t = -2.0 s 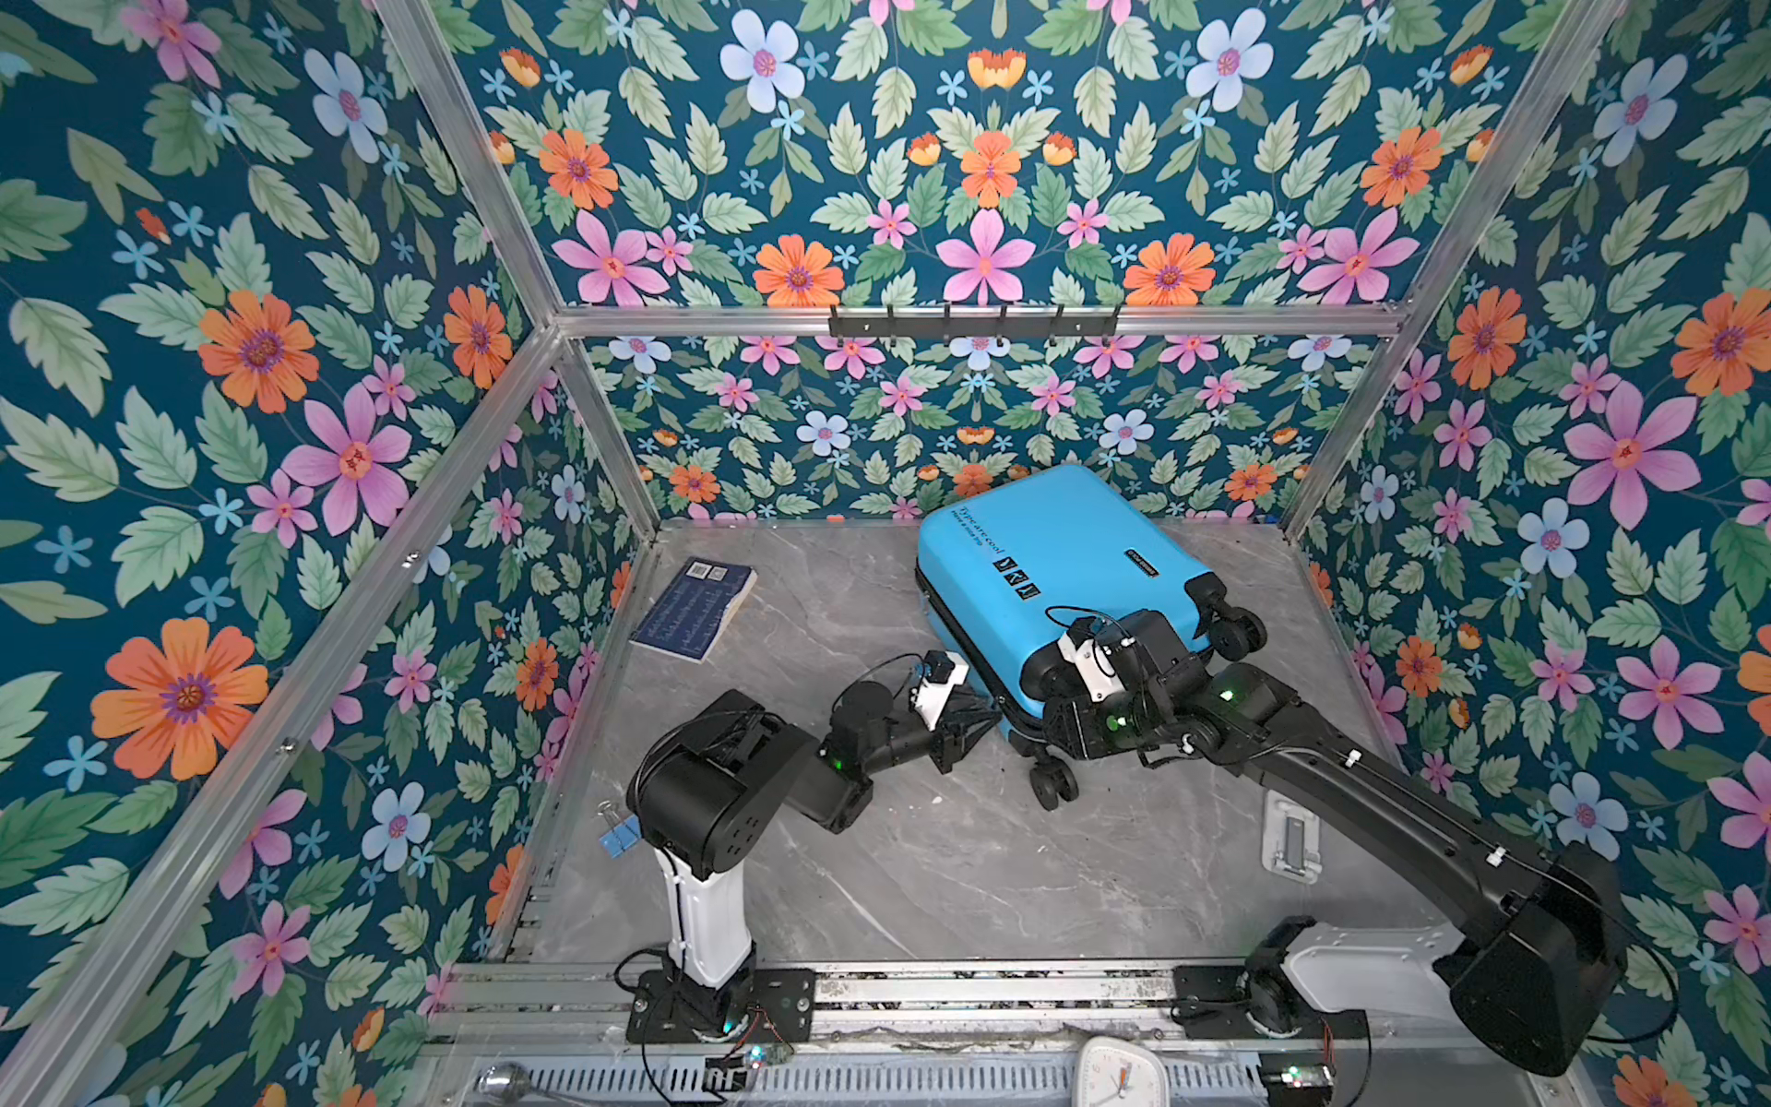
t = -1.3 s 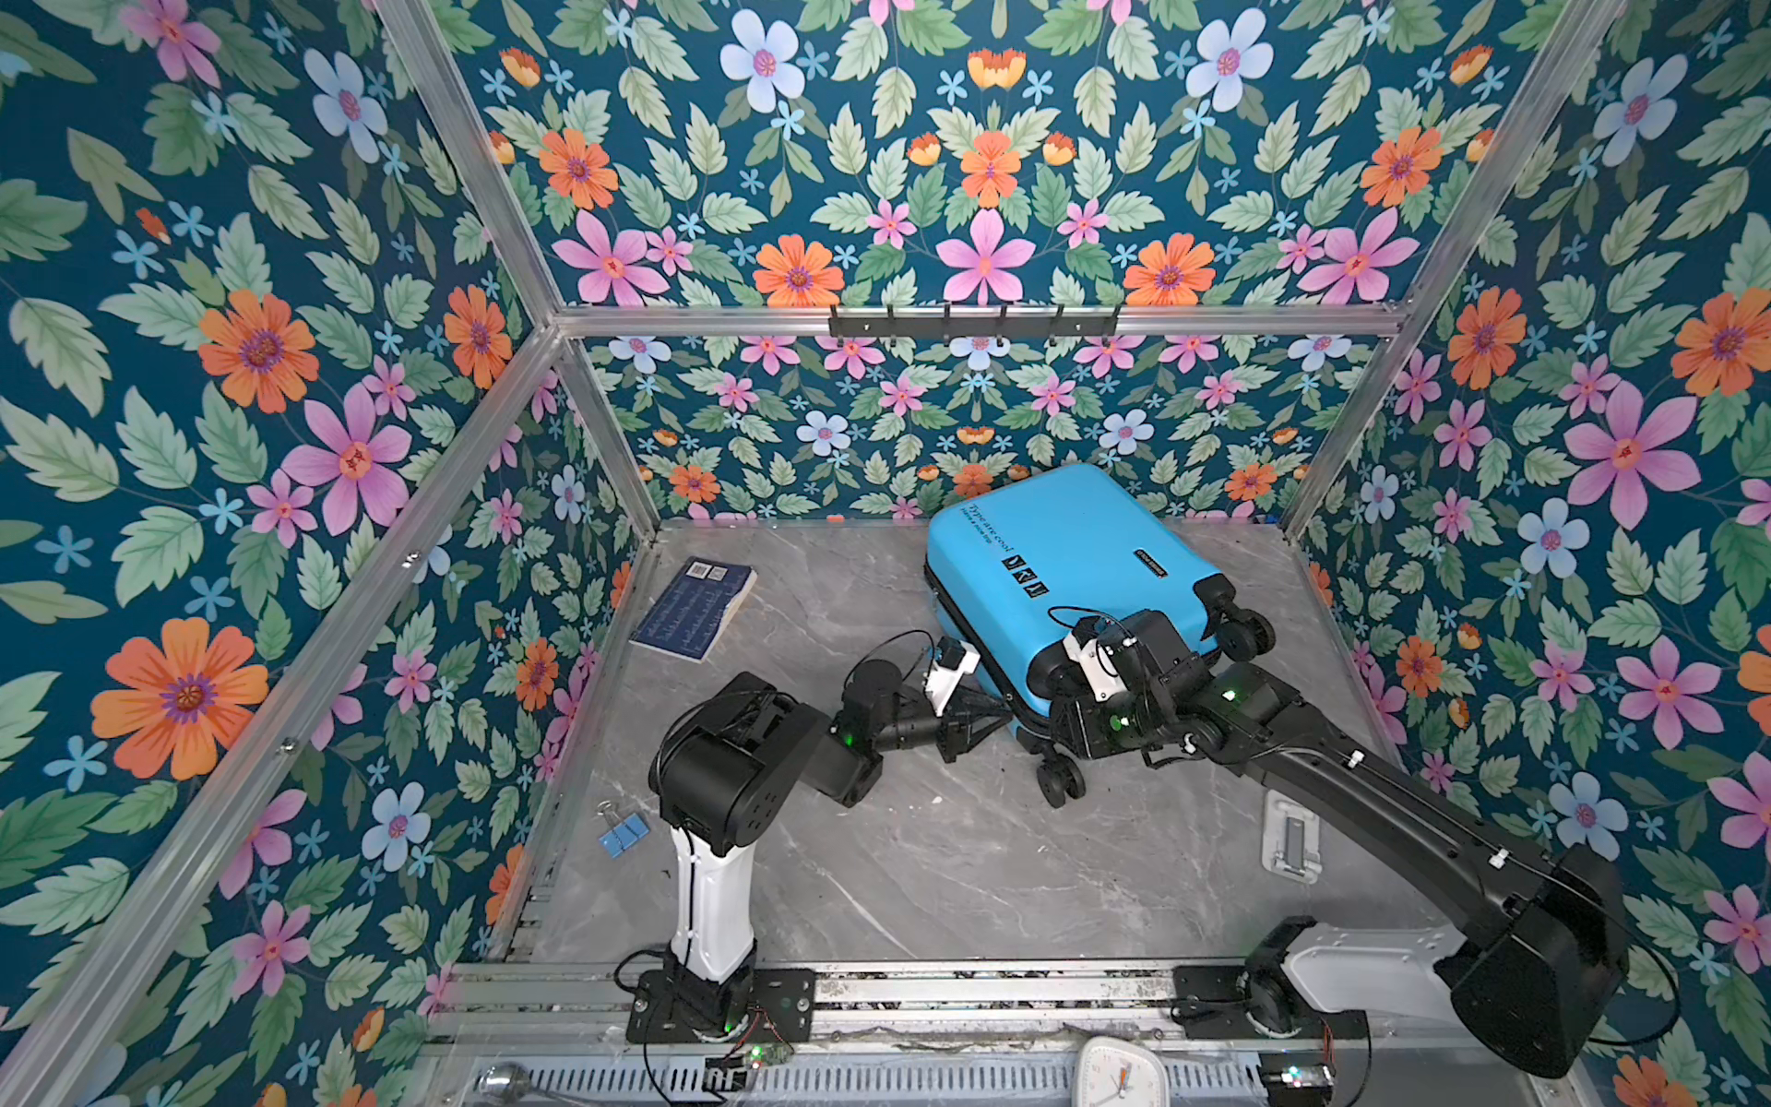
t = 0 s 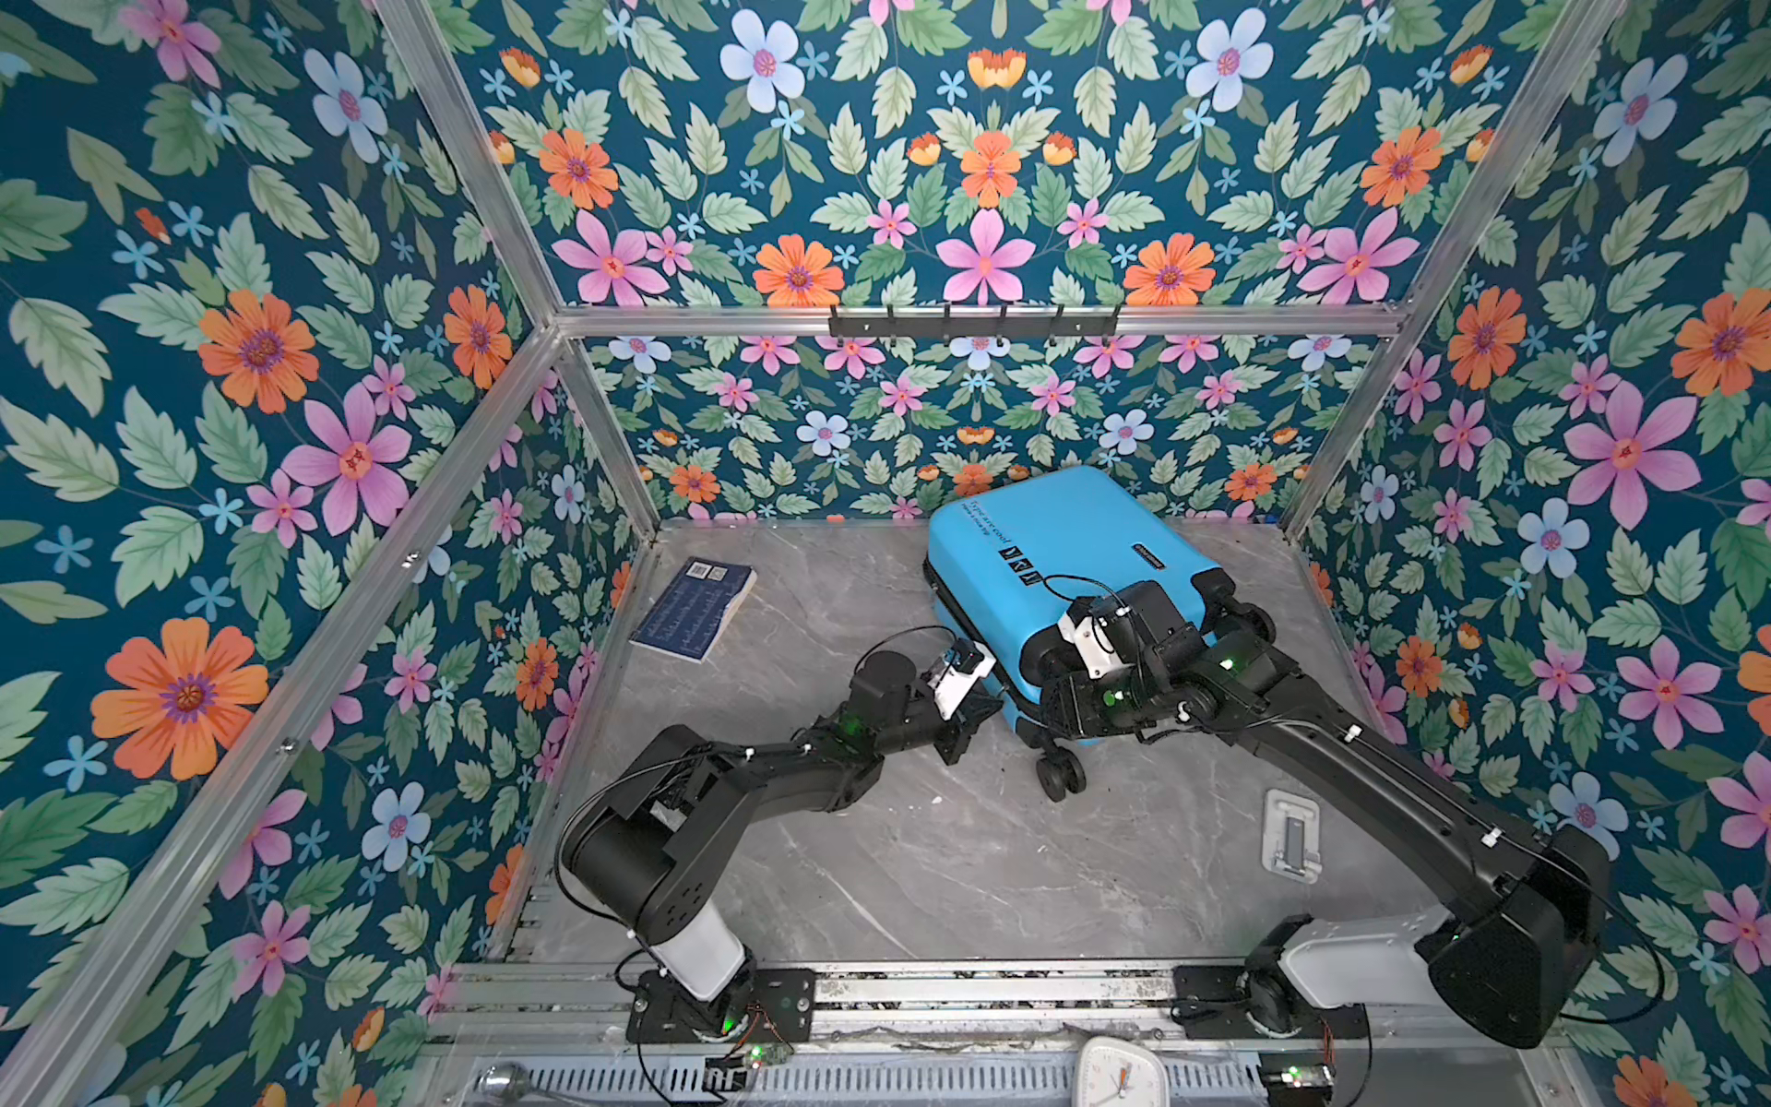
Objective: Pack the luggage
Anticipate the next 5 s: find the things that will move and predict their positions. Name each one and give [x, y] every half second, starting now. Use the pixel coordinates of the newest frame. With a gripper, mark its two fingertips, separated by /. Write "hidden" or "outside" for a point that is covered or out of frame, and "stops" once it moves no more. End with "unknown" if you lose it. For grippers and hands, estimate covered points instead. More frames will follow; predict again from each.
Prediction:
robot's left gripper: [1005, 706]/[1006, 707] [1011, 713]/[1011, 714] [1017, 716]/[1018, 717] [1015, 725]/[1016, 726] [1009, 725]/[1010, 726] [1033, 720]/[1039, 728] [1015, 702]/[1035, 734] [985, 727]/[1009, 761] [1017, 707]/[1038, 740] [1025, 713]/[1038, 729] [1035, 716]/[1039, 721]
robot's right gripper: [1040, 715]/[1065, 713] [1041, 718]/[1065, 716] [1040, 716]/[1065, 715] [1041, 731]/[1066, 728] [1040, 737]/[1064, 733] [1030, 723]/[1053, 720] [1036, 718]/[1060, 715] [1068, 742]/[1092, 737] stops

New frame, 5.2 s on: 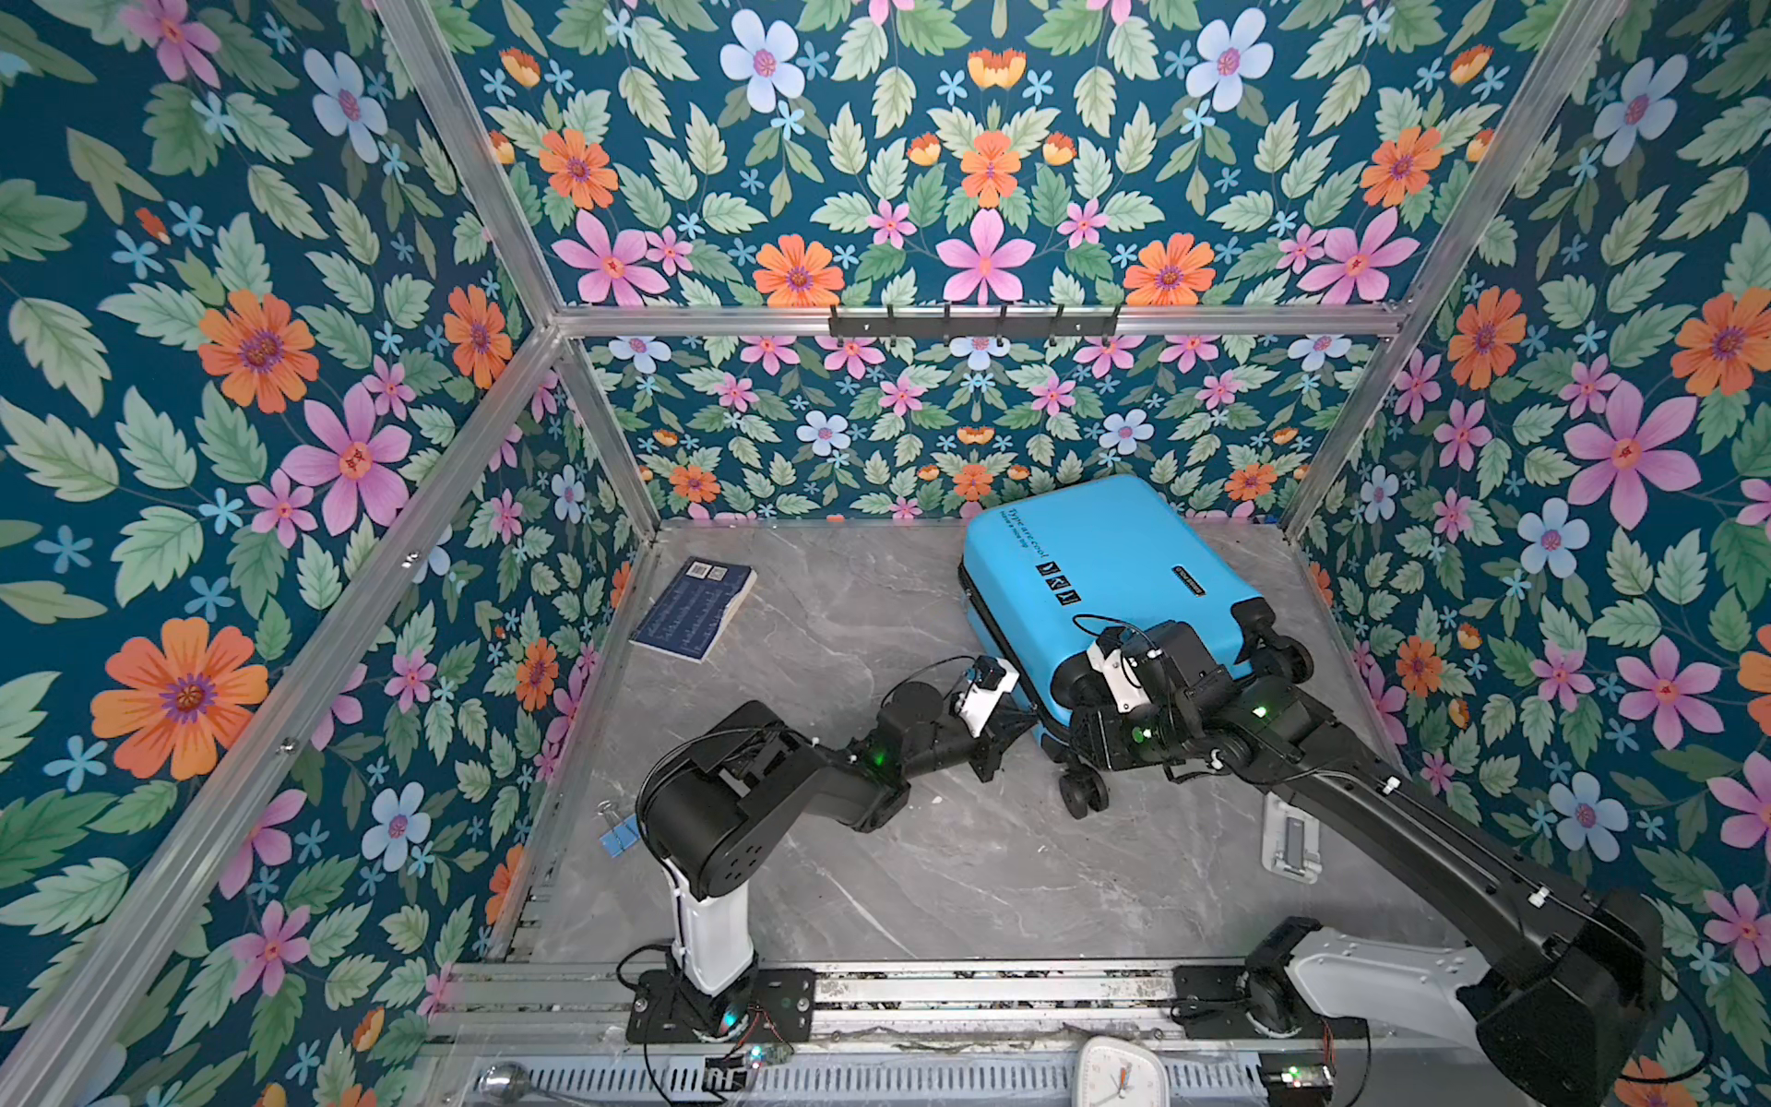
robot's left gripper: [1038, 718]/[1039, 719] [1042, 706]/[1049, 715] [1048, 708]/[1051, 712] [1053, 713]/[1055, 717] [1056, 724]/[1057, 725] [1058, 728]/[1059, 730] [1062, 730]/[1062, 731] [1065, 740]/[1066, 741] [1078, 758]/[1079, 759] [1066, 756]/[1067, 757] [1063, 762]/[1063, 763]
robot's right gripper: [1070, 744]/[1094, 741] [1073, 744]/[1098, 741] [1075, 744]/[1100, 741] [1077, 736]/[1103, 733] [1076, 744]/[1102, 740] [1080, 742]/[1107, 738] [1083, 742]/[1110, 736] [1094, 751]/[1120, 743] [1071, 734]/[1097, 726] [1047, 737]/[1071, 732] [1036, 701]/[1085, 693]

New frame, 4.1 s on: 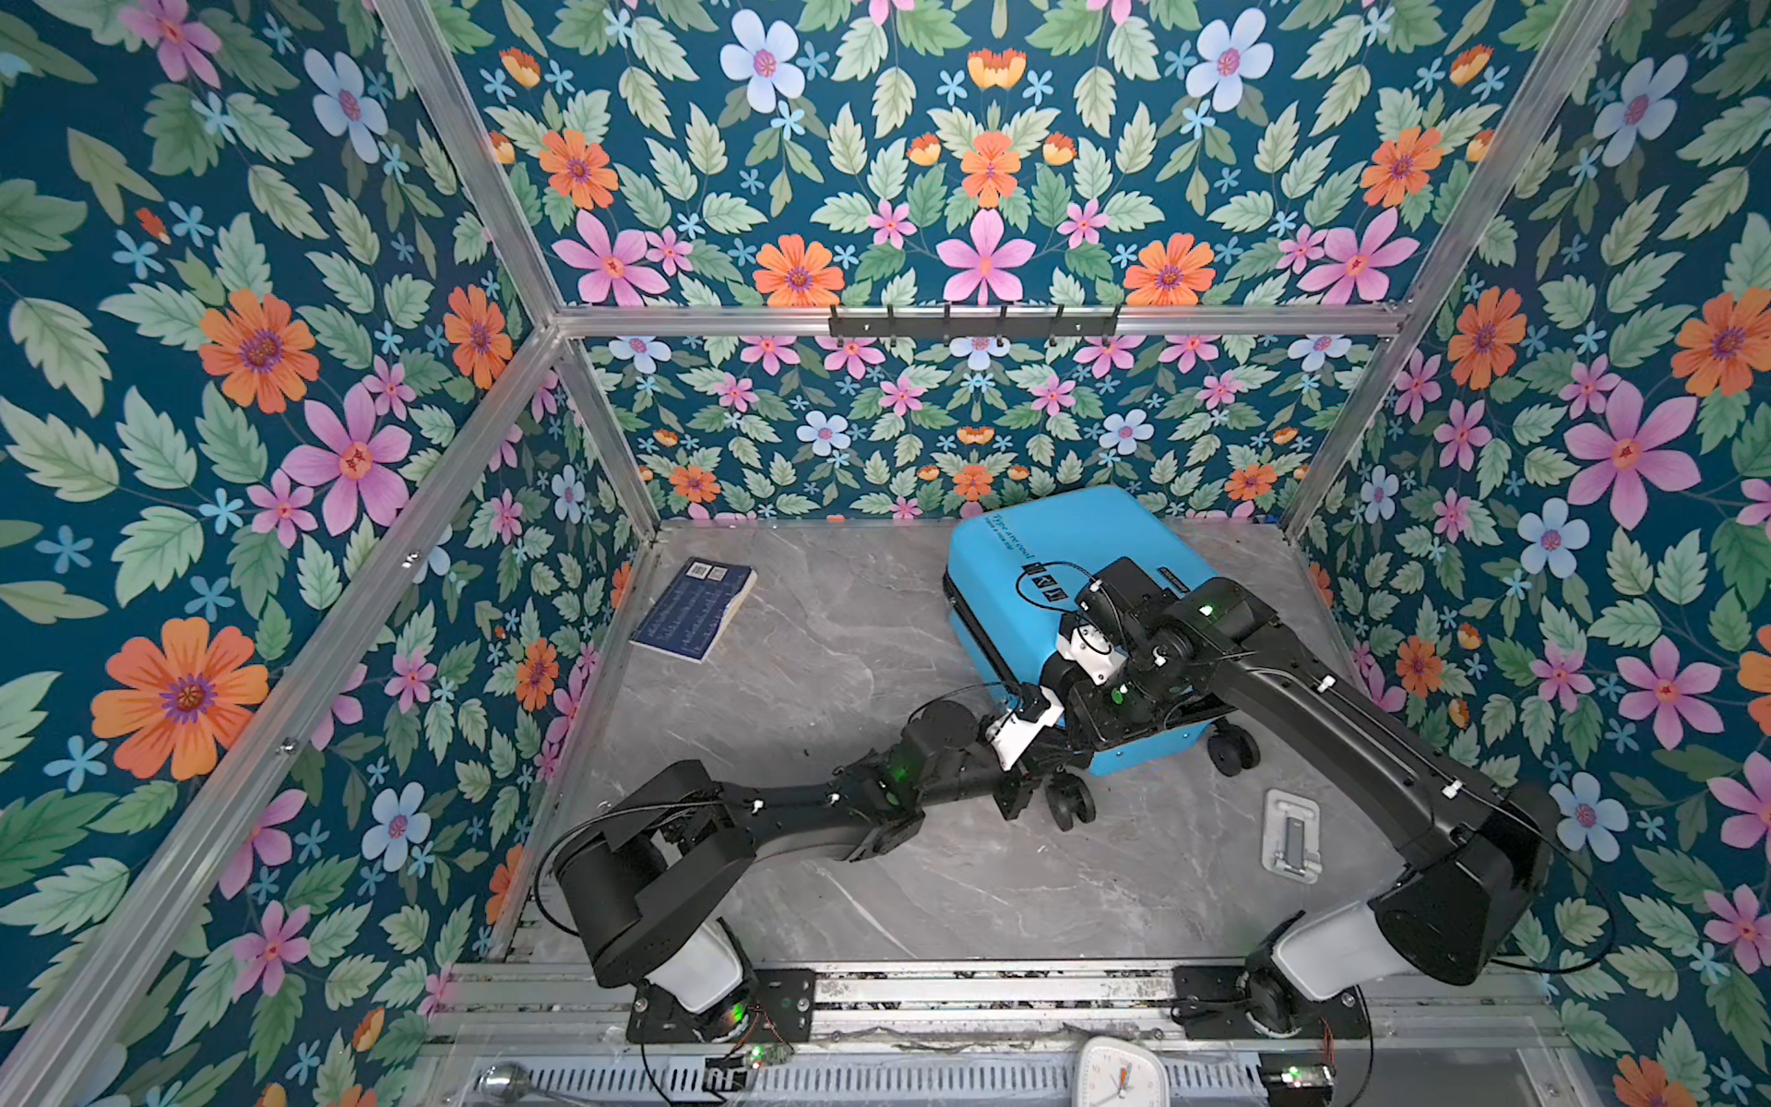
blue wheeled suitcase: [1099, 625] [1085, 613] [1088, 625] [1087, 625] [1076, 623] [1058, 613] [1051, 609] [1042, 608] [1017, 609] [980, 615] [965, 617]
robot's left gripper: [1080, 763]/[1080, 764] [1058, 748]/[1059, 749] [1063, 761]/[1063, 762] [1057, 760]/[1058, 761] [1030, 745]/[1031, 746] [988, 730]/[989, 730] [986, 730]/[987, 730] [981, 722]/[983, 723] [990, 731]/[991, 732] [1028, 733]/[1029, 734] [1068, 735]/[1069, 736]
robot's right gripper: [1072, 740]/[1097, 732] [1036, 729]/[1060, 725] [1064, 676]/[1118, 671] [1256, 641]/[1309, 685] [1199, 643]/[1234, 668] [1159, 678]/[1183, 695] [1160, 662]/[1195, 682] [1160, 664]/[1178, 672] [1120, 686]/[1141, 693] [1067, 702]/[1089, 708] [1049, 711]/[1072, 716]

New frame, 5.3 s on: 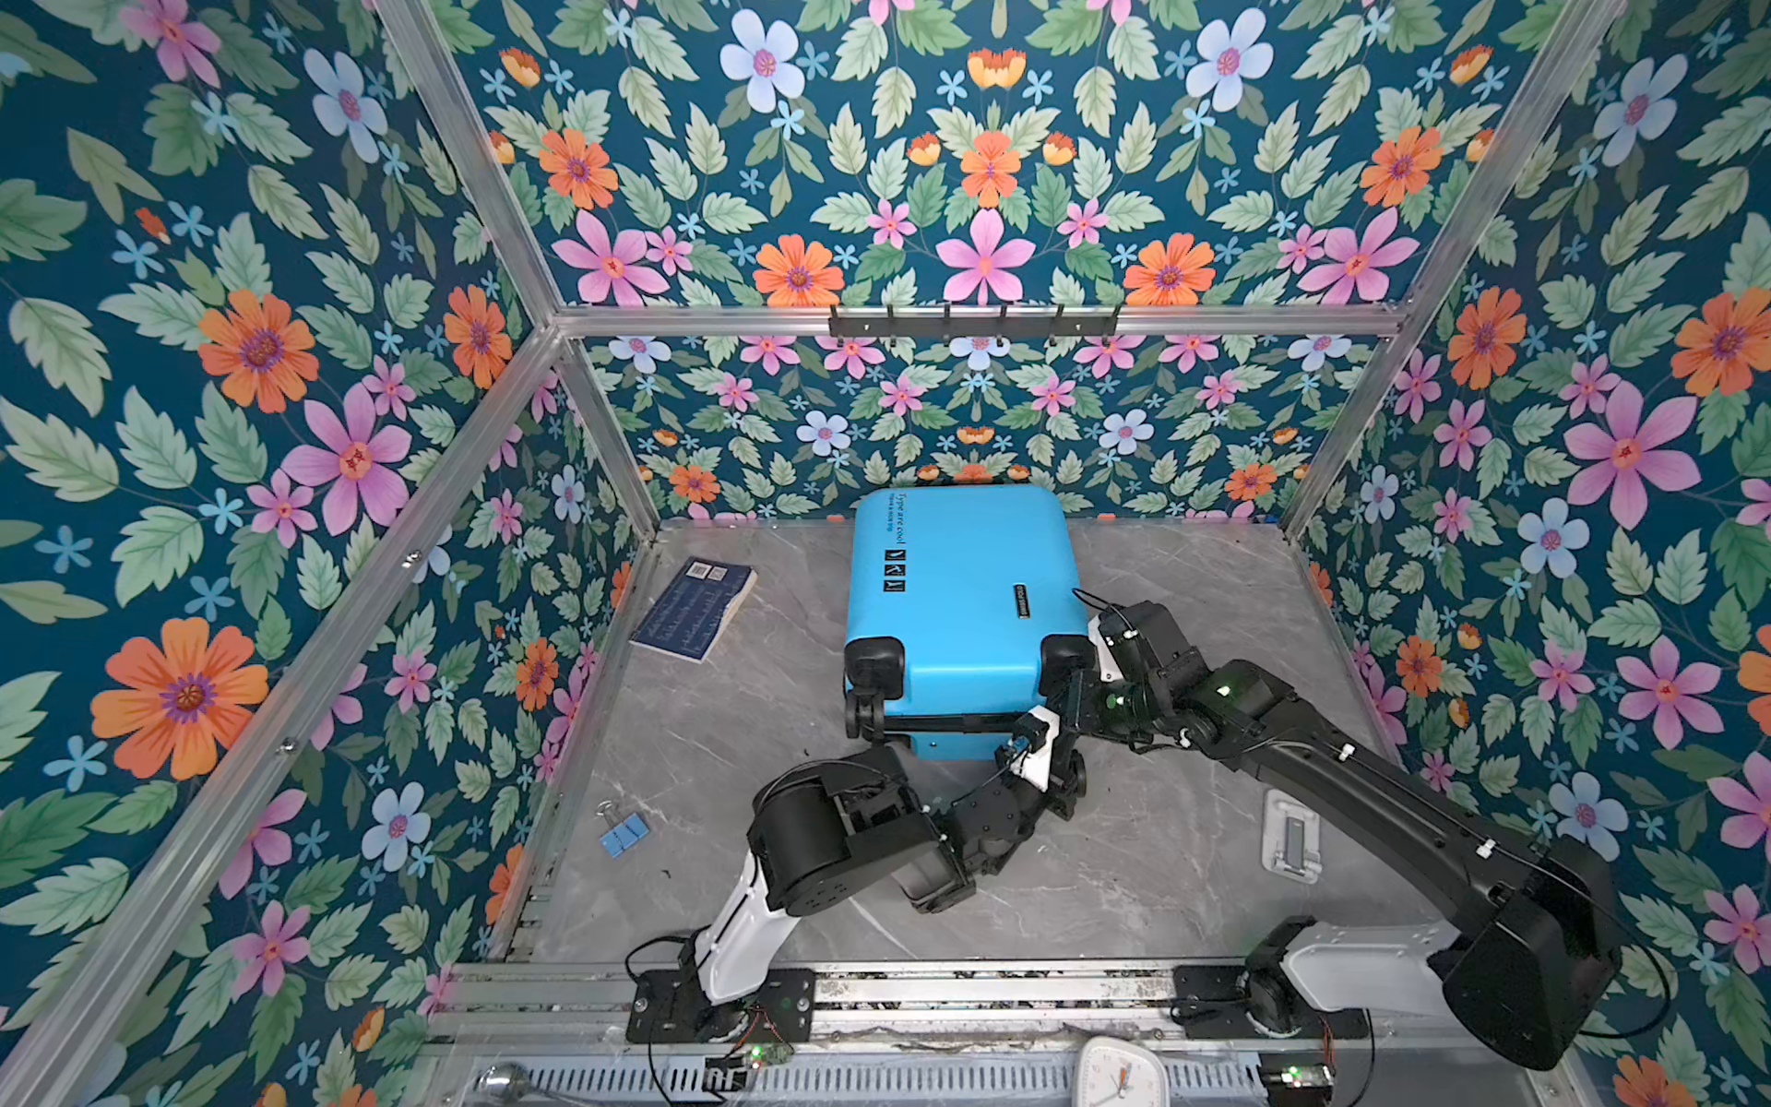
robot's left gripper: [1081, 728]/[1082, 729] [1085, 707]/[1087, 708] [1054, 748]/[1103, 780] [1010, 729]/[1066, 755] [916, 698]/[970, 705] [852, 675]/[906, 671] [870, 678]/[920, 676] [882, 677]/[932, 676] stops
robot's right gripper: [1046, 710]/[1069, 716] [1048, 696]/[1071, 702] [1044, 684]/[1094, 693] [1113, 675]/[1155, 694] [1090, 740]/[1123, 759] [1043, 755]/[1072, 767] [1043, 737]/[1064, 740] [1031, 723]/[1046, 724] [1026, 722]/[1035, 723] stops

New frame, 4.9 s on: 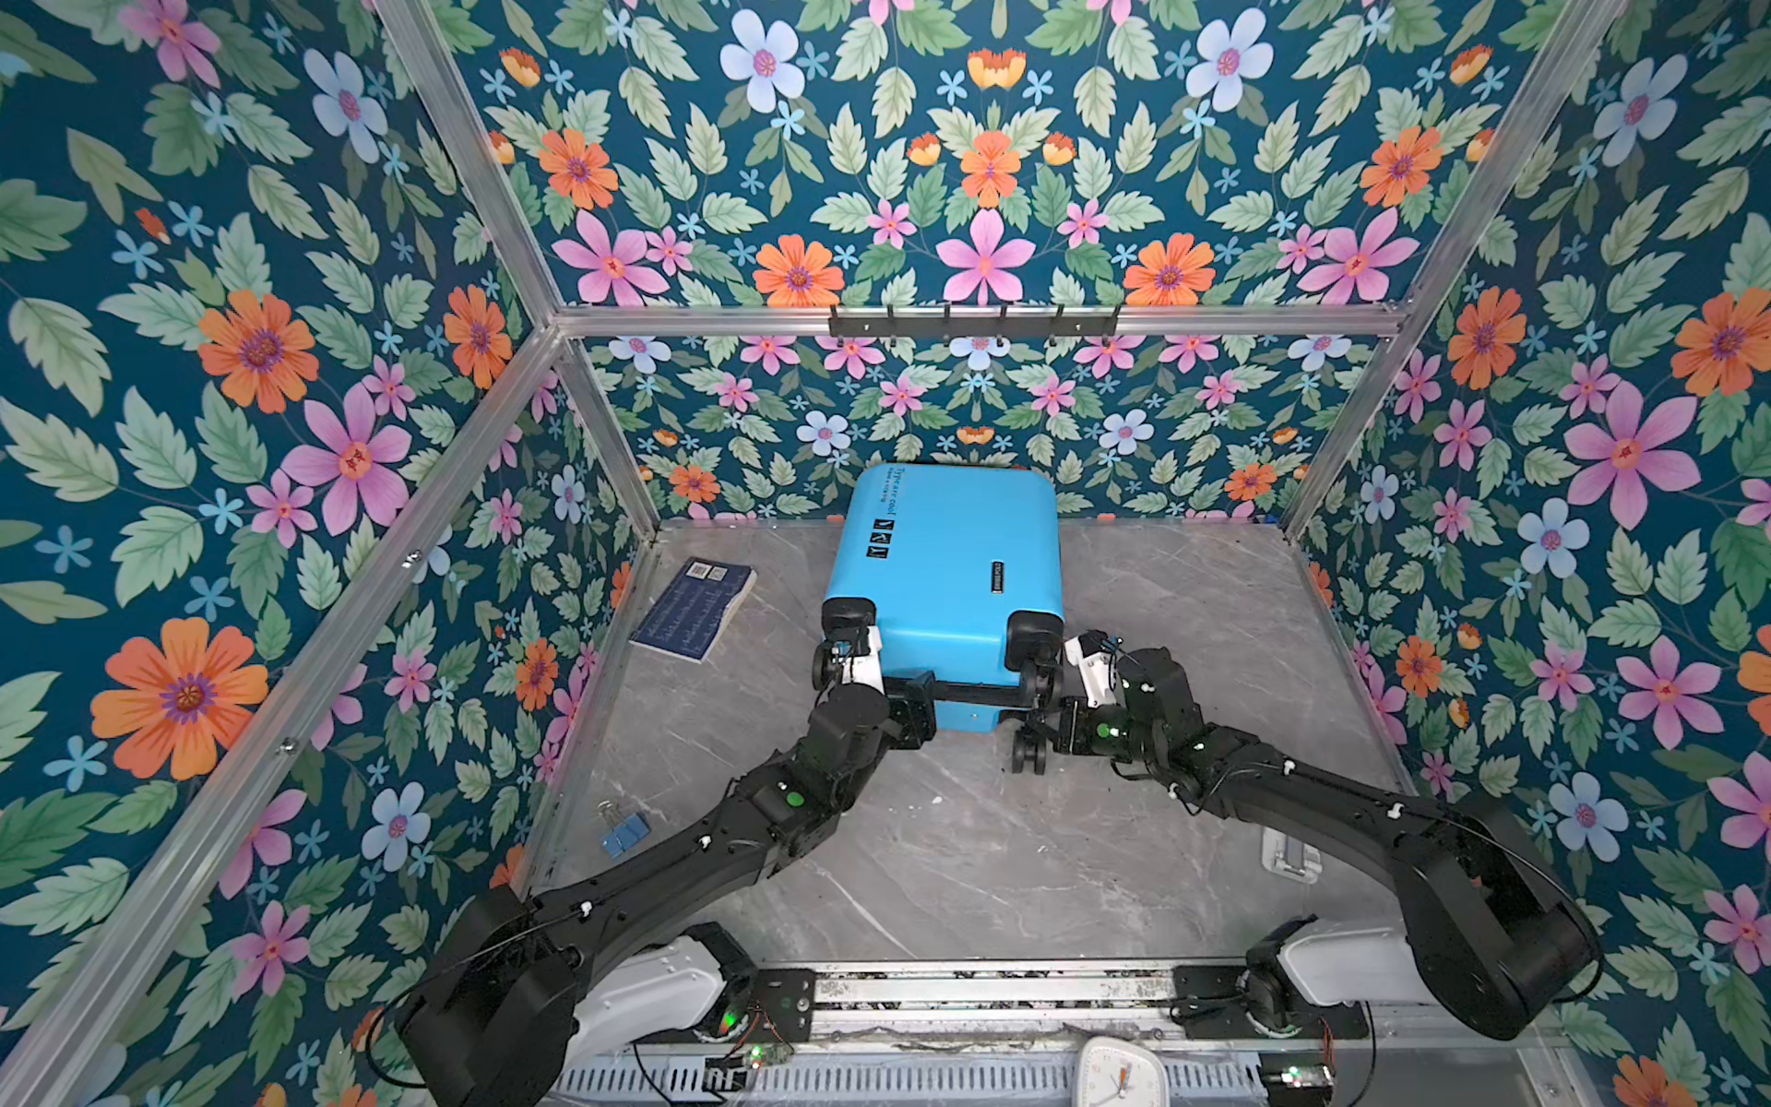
robot's left gripper: [885, 679]/[935, 678] [989, 687]/[1047, 701] [1021, 691]/[1087, 707] [1041, 687]/[1093, 699] [1077, 702]/[1089, 705] [997, 670]/[1061, 681] [1021, 664]/[1088, 672] [1044, 670]/[1111, 675] [1046, 675]/[1090, 678] [1046, 675]/[1076, 677] [1043, 676]/[1073, 679]

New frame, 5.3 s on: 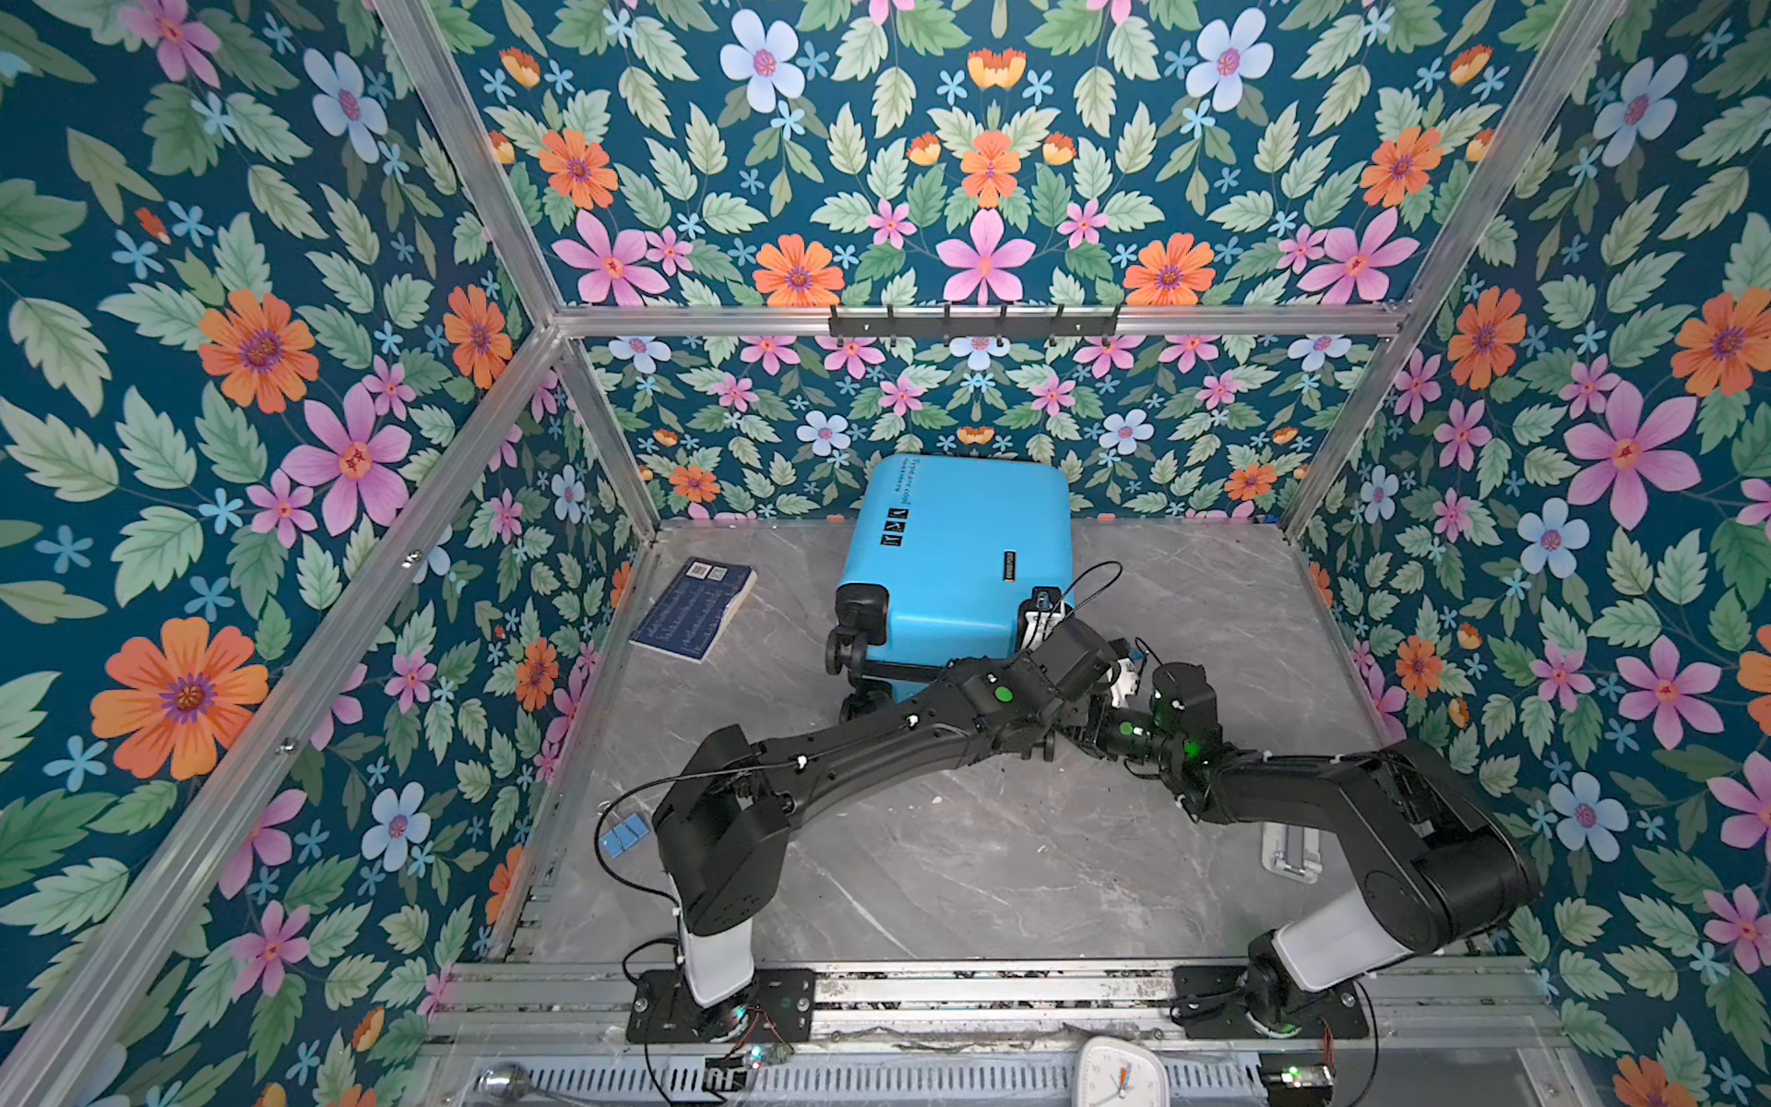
robot's left gripper: [1044, 677]/[1074, 680] [1044, 677]/[1074, 680] [1044, 678]/[1074, 680] [1036, 685]/[1066, 688] [1026, 691]/[1056, 694] [1008, 690]/[1038, 694] [1020, 680]/[1050, 684] [1026, 678]/[1057, 682] [1042, 673]/[1072, 678] stops
robot's right gripper: [1031, 707]/[1044, 717] [1029, 697]/[1032, 702] [1031, 698]/[1031, 699] [1037, 701]/[1037, 702] [1054, 708]/[1054, 708] [1055, 709]/[1059, 713] [1036, 713]/[1054, 718] [1061, 711]/[1108, 712] [1069, 725]/[1117, 725] [1059, 708]/[1090, 705] [1036, 692]/[1065, 689]

